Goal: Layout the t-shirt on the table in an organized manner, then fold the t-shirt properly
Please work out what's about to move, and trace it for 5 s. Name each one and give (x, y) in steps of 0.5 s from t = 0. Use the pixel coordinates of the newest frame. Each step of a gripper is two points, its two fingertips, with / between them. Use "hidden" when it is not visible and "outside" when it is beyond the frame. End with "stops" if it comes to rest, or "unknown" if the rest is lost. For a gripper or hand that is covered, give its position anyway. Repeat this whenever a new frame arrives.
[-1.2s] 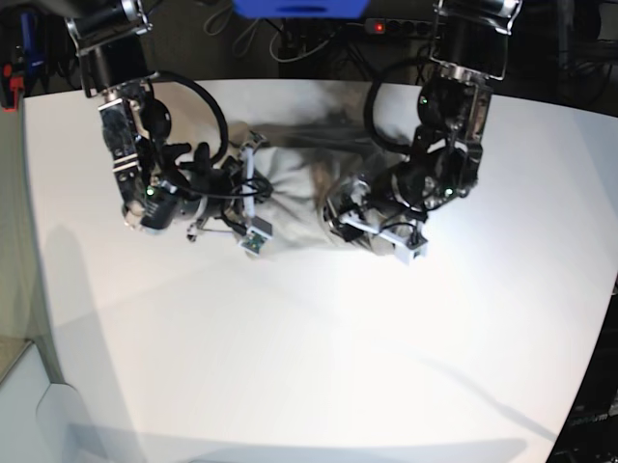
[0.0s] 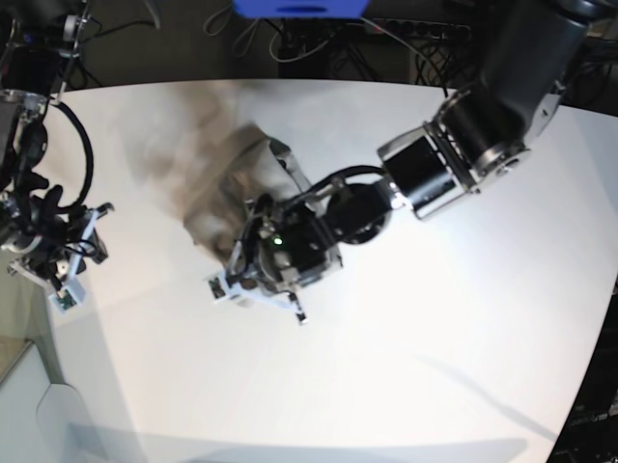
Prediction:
grey t-shirt: (249, 212) (249, 227) (249, 239) (251, 243) (254, 247) (256, 249) (256, 250) (256, 250) (261, 248) stops
robot's left gripper: (268, 266)/(265, 259) (259, 270)/(259, 262) (244, 277)/(245, 270) (257, 329)/(249, 271) (274, 352)/(258, 294) (339, 381)/(299, 333) (399, 351)/(345, 316) (532, 249)/(472, 236) (531, 224)/(470, 214) (490, 229)/(428, 222) (405, 220)/(376, 220)
robot's right gripper: (108, 256)/(89, 267) (108, 233)/(89, 243) (114, 230)/(96, 240) (116, 232)/(98, 242) (125, 232)/(107, 242) (129, 239)/(111, 249) (171, 239)/(153, 252) (212, 253)/(205, 258) (252, 201)/(247, 205) (206, 240)/(200, 244) (184, 246)/(179, 250)

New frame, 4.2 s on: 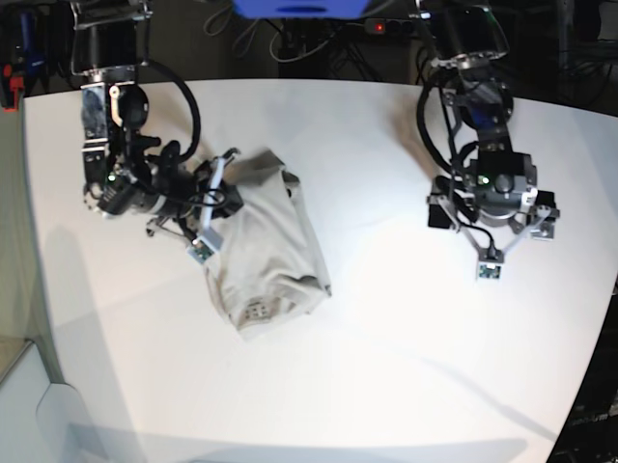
grey t-shirt: (264, 246) (261, 246) (259, 246) (259, 244) (269, 236) (268, 234) (269, 232) (272, 231) stops
robot's left gripper: (513, 229)/(452, 221) (456, 229)/(395, 225) (365, 197)/(346, 195) (307, 194)/(306, 195) (338, 205)/(338, 205) (478, 221)/(478, 221) (545, 140)/(545, 141) (544, 125)/(544, 125) (499, 82)/(499, 82) (427, 38)/(427, 38) outside
robot's right gripper: (238, 210)/(233, 215) (191, 247)/(186, 251) (172, 254)/(167, 258) (179, 226)/(174, 229) (221, 200)/(216, 204) (205, 186)/(200, 190) (188, 214)/(183, 217) (227, 189)/(222, 193) (205, 157)/(202, 160) (138, 103)/(137, 103) (146, 44)/(145, 45)

